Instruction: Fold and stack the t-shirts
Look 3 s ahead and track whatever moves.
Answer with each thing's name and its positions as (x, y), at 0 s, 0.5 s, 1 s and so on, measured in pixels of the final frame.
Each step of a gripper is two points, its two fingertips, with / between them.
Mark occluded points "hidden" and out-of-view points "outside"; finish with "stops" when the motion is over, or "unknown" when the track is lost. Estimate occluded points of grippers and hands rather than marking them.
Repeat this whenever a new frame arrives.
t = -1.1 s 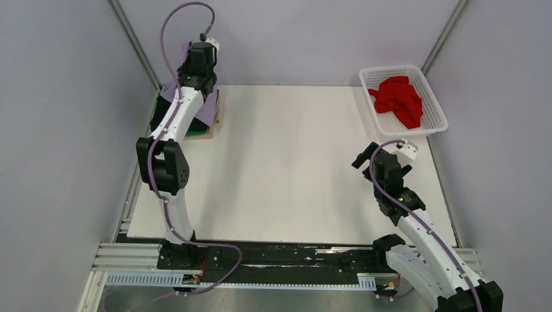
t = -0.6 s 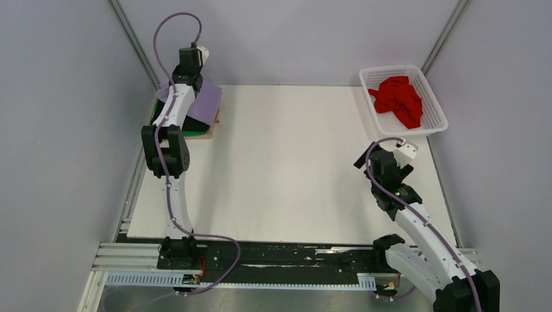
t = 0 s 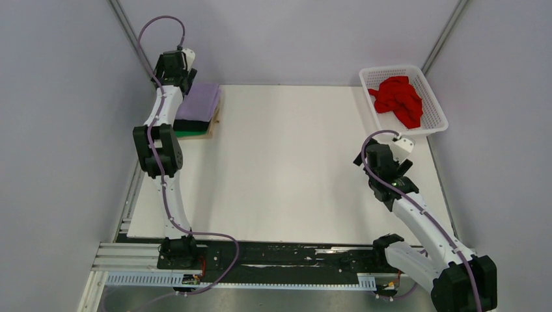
robot's left gripper: (157, 78)/(178, 86) (175, 92)/(198, 88) (198, 116)/(216, 108) (205, 128)/(221, 118) (188, 101)/(206, 91) (179, 119)/(192, 106) (173, 119)/(188, 106)
robot's right gripper: (364, 156)/(388, 170) (361, 156)/(385, 169) (357, 156)/(381, 169) (355, 160)/(379, 172) (357, 158)/(381, 170) (355, 162)/(379, 174) (353, 161)/(377, 173)

